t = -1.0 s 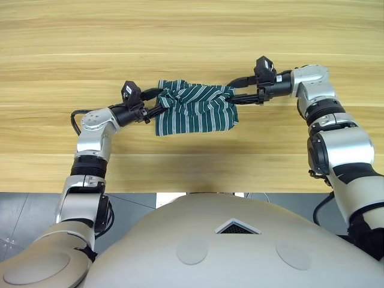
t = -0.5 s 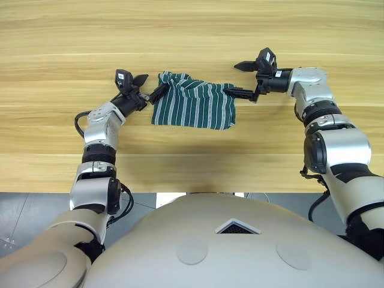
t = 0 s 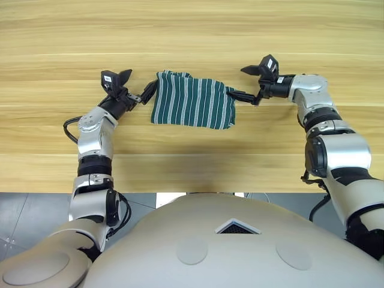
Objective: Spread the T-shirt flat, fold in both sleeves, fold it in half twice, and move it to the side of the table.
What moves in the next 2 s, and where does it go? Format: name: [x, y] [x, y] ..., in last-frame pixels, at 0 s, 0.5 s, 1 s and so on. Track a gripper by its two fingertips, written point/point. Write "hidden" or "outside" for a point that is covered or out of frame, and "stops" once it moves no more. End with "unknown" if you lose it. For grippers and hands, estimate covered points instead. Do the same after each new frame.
green striped T-shirt: [192, 101] [192, 101] [194, 100] [203, 95] [290, 78]
left gripper: [133, 70]/[159, 79] [97, 24]/[138, 41] [83, 25]/[126, 39] [85, 26]/[127, 40] [85, 27]/[128, 41]
right gripper: [240, 70]/[226, 92] [216, 41]/[207, 78] [183, 85]/[182, 117] [197, 78]/[191, 110] [298, 66]/[273, 76]

